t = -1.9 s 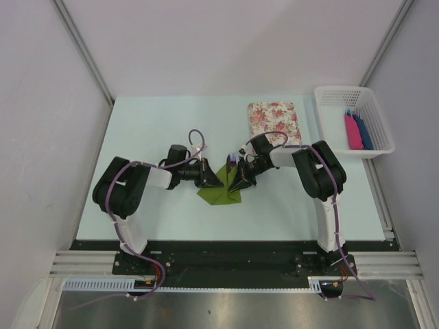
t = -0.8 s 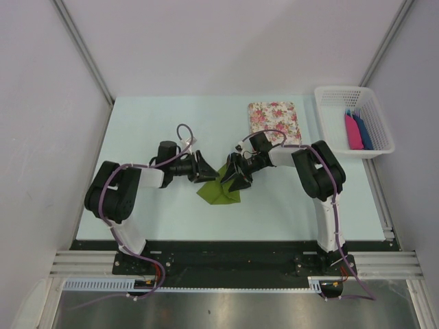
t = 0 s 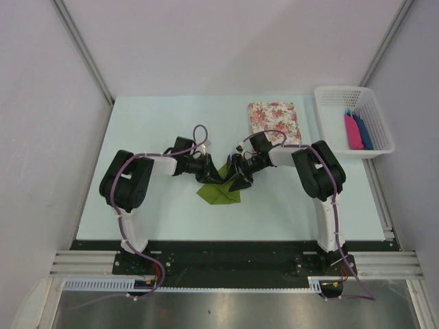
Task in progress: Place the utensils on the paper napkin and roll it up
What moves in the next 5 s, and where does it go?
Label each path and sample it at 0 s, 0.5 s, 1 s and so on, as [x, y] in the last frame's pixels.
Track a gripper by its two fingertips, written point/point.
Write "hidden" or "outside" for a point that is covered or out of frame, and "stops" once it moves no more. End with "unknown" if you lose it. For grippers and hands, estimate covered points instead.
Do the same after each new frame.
robot's left gripper: [223, 182]/[224, 182] [220, 187]/[220, 187] [220, 187]/[220, 187] [219, 187]/[219, 187] [229, 184]/[229, 184] [227, 191]/[227, 191] [227, 191]/[227, 191] [225, 191]/[225, 191] [220, 192]/[221, 192] [229, 197]/[229, 197] [227, 197]/[229, 197]
robot's right gripper: [223, 184]/[229, 190] [227, 185]/[228, 186] [226, 177]/[226, 177] [227, 185]/[227, 185] [227, 184]/[227, 184] [227, 183]/[227, 183] [228, 179]/[228, 179] [227, 184]/[227, 184] stops

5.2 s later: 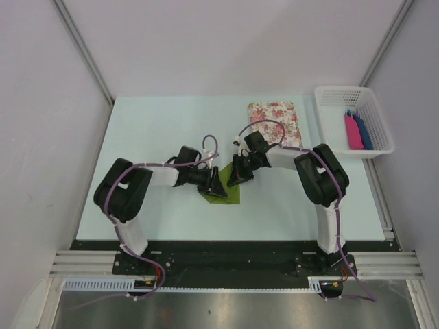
robot's left gripper: [222, 195]/[227, 195] [222, 185]/[225, 184] [229, 193]/[230, 193] [229, 193]/[229, 193] [229, 193]/[229, 193] [227, 193]/[229, 192] [195, 194]/[206, 190] [212, 189]/[220, 186] [220, 181]/[228, 179] [212, 192]/[218, 190] [219, 190]/[219, 190]
robot's right gripper: [229, 185]/[229, 185] [229, 186]/[229, 186] [228, 186]/[228, 186] [231, 174]/[231, 174] [229, 177]/[229, 177] [229, 183]/[229, 183] stops

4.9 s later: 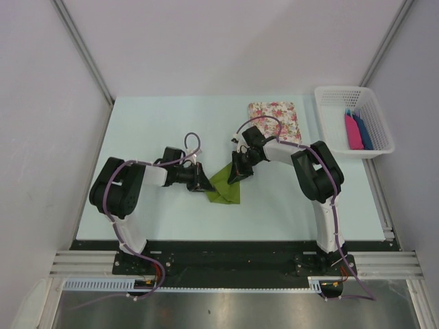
green paper napkin: [224, 187] [231, 185] [232, 185] [232, 185] [232, 185] [233, 185] [236, 184] stops
robot's left gripper: [215, 190]/[216, 190] [229, 189]/[229, 189] [232, 193]/[233, 193] [232, 193]/[232, 193] [233, 193]/[233, 193] [234, 190]/[234, 190] [243, 188]/[243, 188] [242, 191]/[242, 191] [241, 192]/[243, 191] [241, 192]/[243, 192] [237, 191]/[241, 191]
robot's right gripper: [229, 183]/[229, 183] [229, 183]/[229, 183] [229, 183]/[229, 183] [234, 175]/[235, 175] [233, 179]/[233, 179] [231, 181]/[231, 181] [231, 182]/[231, 182] [231, 181]/[231, 181] [239, 166]/[244, 169] [235, 173]/[238, 174] [241, 182]/[241, 182]

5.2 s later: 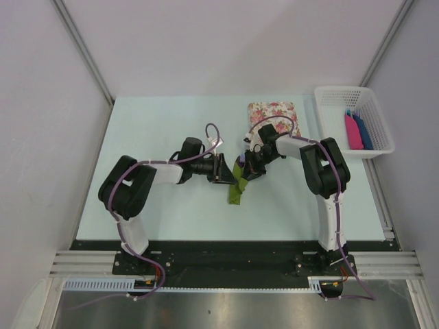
robot's left gripper: [235, 183]/[238, 182] [237, 192]/[238, 191] [240, 195]/[241, 195] [238, 202]/[239, 201] [238, 202]/[238, 202] [237, 201]/[238, 201] [239, 191]/[241, 191] [239, 203]/[241, 201] [242, 192]/[244, 192] [239, 199]/[240, 198] [239, 199]/[240, 198]
robot's right gripper: [241, 183]/[241, 183] [241, 183]/[241, 183] [241, 183]/[241, 183] [241, 182]/[241, 182] [245, 169]/[246, 170] [241, 187]/[241, 188] [241, 188]/[241, 188] [241, 188]/[241, 188] [241, 188]/[242, 188] [241, 186]/[242, 187] [244, 168]/[248, 169]

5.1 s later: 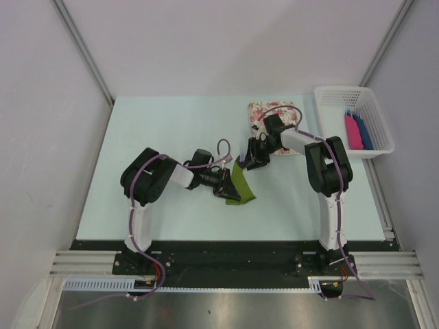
green paper napkin: [239, 186] [239, 186] [239, 186] [239, 186] [239, 186] [237, 181] [235, 176] [231, 163] [227, 160] [224, 172] [222, 174]
purple metallic fork: [238, 177] [238, 177] [238, 177] [238, 177] [238, 176] [235, 170] [231, 165] [226, 151] [220, 146] [216, 159] [214, 163]
dark purple metallic utensil: [236, 178] [236, 178] [236, 178] [236, 178] [236, 177] [234, 171] [232, 165] [228, 151] [222, 146] [218, 159] [216, 163]
robot's left gripper: [239, 199]/[240, 198] [240, 199]/[241, 198] [240, 198]/[241, 198] [239, 198]/[241, 197] [214, 155]/[225, 153] [196, 145]/[210, 145] [185, 139]/[201, 142] [176, 128]/[193, 135] [182, 136]/[194, 157] [205, 147]/[210, 170] [215, 152]/[219, 170]
robot's right gripper: [243, 168]/[248, 169] [241, 168]/[246, 170] [238, 172]/[243, 174] [241, 174]/[241, 174] [240, 171]/[240, 171] [237, 163]/[237, 163] [233, 158]/[233, 158] [225, 143]/[225, 143] [221, 140]/[221, 140] [217, 154]/[217, 154] [213, 158]/[213, 158]

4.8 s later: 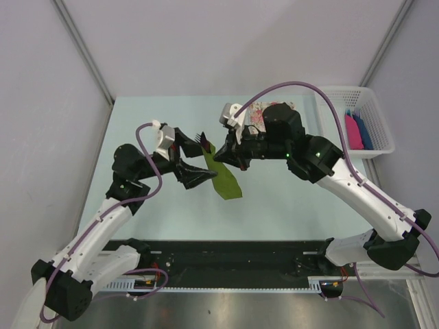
green paper napkin: [222, 175] [222, 174] [222, 174] [219, 171] [219, 169] [216, 166] [214, 148] [209, 122] [204, 112] stops
purple metallic fork: [214, 163] [213, 162] [213, 162] [210, 159] [209, 156] [206, 155] [202, 136] [193, 110] [187, 102] stops
dark purple metallic utensil: [216, 163] [215, 162] [214, 162] [211, 158] [210, 156] [208, 154] [202, 135] [193, 110] [188, 102] stops
robot's left gripper: [214, 151]/[217, 172] [216, 155]/[218, 166] [219, 163]/[219, 163] [215, 157]/[215, 157] [215, 157]/[215, 157] [217, 163]/[217, 163] [206, 131]/[206, 131] [198, 107]/[198, 107] [192, 100]/[192, 100] [191, 98]/[191, 98] [195, 100]/[195, 100]
robot's right gripper: [214, 157]/[214, 157] [212, 156]/[212, 156] [211, 157]/[213, 152] [226, 177]/[232, 155] [236, 169]/[236, 169] [224, 166]/[224, 166] [237, 141]/[249, 127] [229, 131]/[237, 127] [223, 127]/[231, 124] [220, 125]/[220, 125] [223, 125]/[223, 125]

